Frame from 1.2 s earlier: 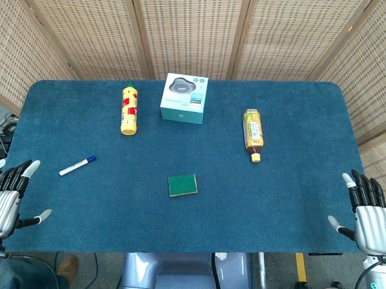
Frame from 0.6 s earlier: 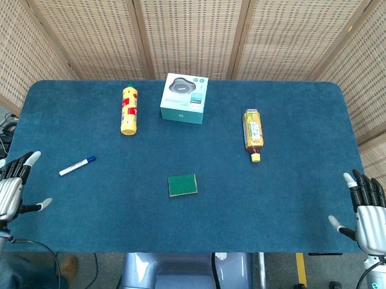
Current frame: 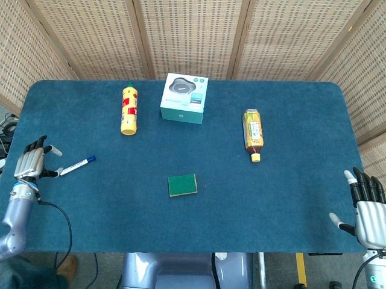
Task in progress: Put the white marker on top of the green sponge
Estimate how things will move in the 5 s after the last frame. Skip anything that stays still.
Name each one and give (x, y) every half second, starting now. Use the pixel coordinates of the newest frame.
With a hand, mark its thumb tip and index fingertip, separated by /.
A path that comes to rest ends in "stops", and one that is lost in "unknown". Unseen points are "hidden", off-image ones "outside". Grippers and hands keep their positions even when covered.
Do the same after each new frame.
white marker with blue cap: (77, 166) (77, 166) (77, 166) (77, 166) (79, 166) (97, 163) (145, 174) (177, 185) (181, 184) stops
left robot hand: (62, 169)/(61, 154) (73, 168)/(72, 158) (76, 169)/(74, 162) (76, 170)/(75, 165) (78, 169)/(76, 165) (96, 166)/(94, 161) (143, 177)/(142, 171) (175, 188)/(174, 182) (178, 188)/(178, 181) (176, 187)/(178, 170) (160, 181)/(164, 144)
right robot hand: (330, 214)/(345, 171) (329, 213)/(343, 171) (329, 214)/(342, 172) (330, 214)/(344, 172) (329, 214)/(343, 172) (330, 214)/(344, 172) (333, 213)/(348, 170) (338, 212)/(355, 169) stops

